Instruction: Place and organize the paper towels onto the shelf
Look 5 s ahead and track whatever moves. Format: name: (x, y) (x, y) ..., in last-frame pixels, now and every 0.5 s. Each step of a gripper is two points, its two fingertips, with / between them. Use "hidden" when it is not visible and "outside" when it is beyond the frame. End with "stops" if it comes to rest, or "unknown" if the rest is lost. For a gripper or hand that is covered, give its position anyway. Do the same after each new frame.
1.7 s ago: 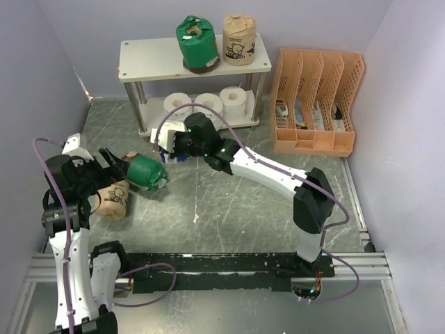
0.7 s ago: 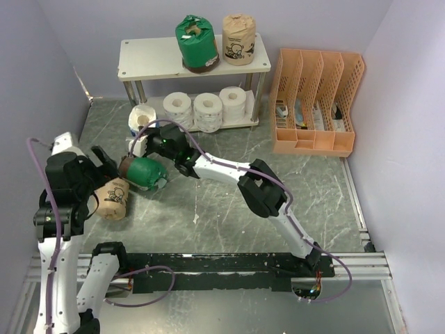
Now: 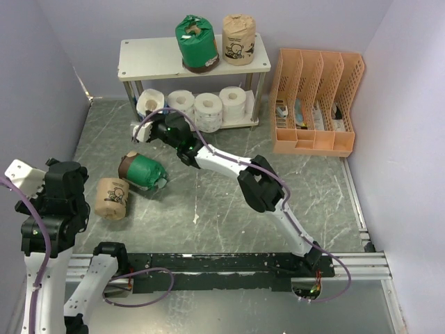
green-wrapped roll with orange label: (143, 171) (143, 171) (143, 171) (143, 171) (143, 171) (143, 171) (142, 171) (142, 171) (137, 166) (153, 157) (169, 147)
robot's left gripper: (50, 199)/(68, 172) (51, 198)/(70, 171) (57, 193)/(78, 169) (54, 193)/(76, 169) (65, 183)/(90, 163) (62, 184)/(87, 164) (64, 183)/(89, 163) (64, 182)/(89, 163) (65, 181)/(89, 162) (65, 181)/(90, 162) (68, 180)/(93, 161)
robot's right gripper: (146, 115)/(146, 112) (150, 122)/(153, 107) (141, 129)/(144, 103) (161, 180)/(152, 155) (160, 185)/(149, 171) (161, 189)/(150, 177) (151, 176)/(140, 164) (152, 177)/(142, 168) (143, 169)/(142, 169) (142, 148)/(142, 147) (171, 137)/(172, 137)

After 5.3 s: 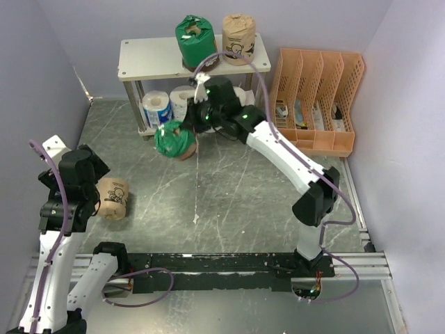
green-wrapped roll with orange label: (176, 140) (163, 84) (148, 72) (149, 59) (151, 50) (160, 50) (165, 47) stops
robot's left gripper: (69, 180)/(94, 161) (69, 179)/(94, 161) (68, 180)/(93, 162) (69, 180)/(94, 162) (71, 180)/(95, 162) (71, 180)/(96, 162) (72, 180)/(96, 162) (85, 170)/(112, 159) (111, 160)/(136, 155) (116, 119)/(140, 111) (128, 170)/(151, 174)
robot's right gripper: (182, 126)/(183, 126) (172, 64)/(173, 65) (158, 54)/(159, 54) (160, 22)/(161, 23) (161, 34)/(161, 35) (181, 20)/(182, 21) (178, 10)/(191, 17) (180, 51)/(203, 35) (221, 166)/(228, 139) (242, 194)/(254, 172) (246, 188)/(261, 170)

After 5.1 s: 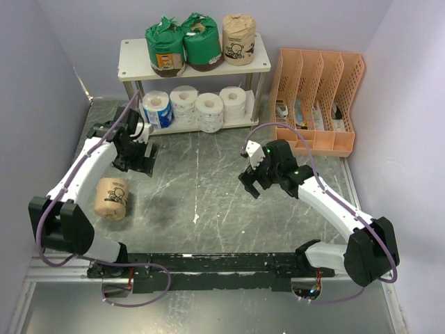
brown paper-wrapped roll: (112, 199) (112, 199) (112, 198) (113, 196) (113, 200) (113, 200) (112, 202) (111, 206) (110, 210) stops
robot's left gripper: (129, 170)/(152, 175) (123, 169)/(145, 177) (112, 178)/(134, 187) (116, 172)/(138, 182) (119, 172)/(140, 181) (118, 173)/(140, 182) (117, 179)/(137, 187) (116, 188)/(130, 195) (123, 194)/(123, 194) (134, 184)/(134, 184) (121, 167)/(144, 175)
robot's right gripper: (246, 188)/(261, 170) (247, 189)/(262, 171) (247, 191)/(261, 172) (247, 192)/(261, 173) (247, 195)/(260, 176) (246, 198)/(259, 180) (246, 202)/(259, 184) stops

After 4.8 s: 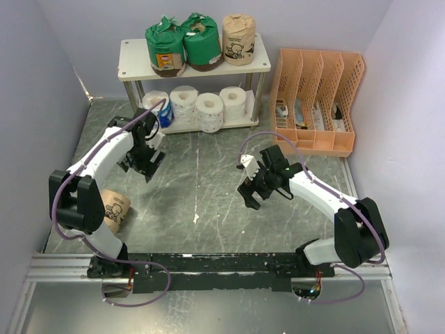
brown paper-wrapped roll: (109, 212) (109, 212) (109, 212) (109, 212) (109, 212) (109, 212) (109, 212) (108, 212) (118, 196) (166, 141) (204, 168)
robot's left gripper: (128, 171)/(149, 181) (111, 157)/(136, 164) (87, 169)/(114, 177) (60, 171)/(90, 164) (54, 164)/(85, 151) (56, 165)/(88, 156) (59, 167)/(91, 159) (60, 168)/(91, 160) (58, 165)/(90, 156) (69, 169)/(99, 161) (117, 160)/(142, 160)
robot's right gripper: (247, 205)/(258, 187) (246, 206)/(258, 188) (199, 168)/(202, 146) (151, 185)/(146, 181) (131, 213)/(119, 206) (119, 190)/(117, 175) (122, 203)/(122, 190) (120, 210)/(120, 204) (126, 196)/(126, 195) (171, 142)/(171, 140) (215, 175)/(213, 172)

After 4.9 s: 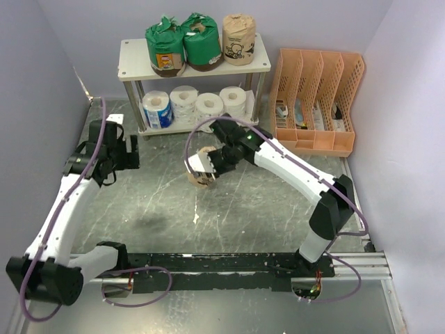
brown paper-wrapped roll: (204, 168) (205, 172) (207, 180) (206, 185) (206, 188) stops
robot's left gripper: (110, 161)/(136, 160) (159, 154)/(176, 159) (179, 155)/(192, 158) (193, 170)/(207, 170) (190, 171)/(206, 170) (199, 169)/(203, 168) (206, 167)/(206, 167) (208, 174)/(213, 173) (204, 170)/(219, 168) (189, 171)/(203, 166) (184, 171)/(201, 163)
robot's right gripper: (213, 171)/(212, 169) (212, 183)/(210, 181) (215, 183)/(211, 178) (215, 182)/(212, 178) (215, 183)/(212, 179) (215, 185)/(212, 180) (212, 185)/(200, 160) (209, 175)/(201, 149) (218, 168)/(209, 142) (238, 142)/(245, 114) (270, 169)/(289, 155)

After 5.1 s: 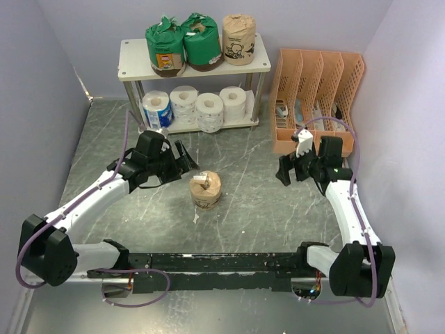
brown paper-wrapped roll: (206, 190) (206, 190) (206, 190) (207, 190) (211, 184) (199, 149) (156, 103) (134, 69) (132, 55) (130, 47) (131, 45)
robot's left gripper: (181, 176)/(199, 168) (180, 185)/(198, 175) (191, 191)/(207, 183) (194, 195)/(206, 189) (200, 191)/(201, 191) (190, 151)/(192, 149) (155, 107)/(158, 106) (111, 74)/(114, 72) (121, 64)/(123, 62) (126, 57)/(127, 54) (126, 57)/(129, 52)
robot's right gripper: (277, 175)/(296, 165) (276, 176)/(295, 166) (276, 176)/(294, 167) (275, 176)/(293, 168) (275, 177)/(293, 168) (275, 177)/(293, 169) (272, 180)/(289, 171) stops

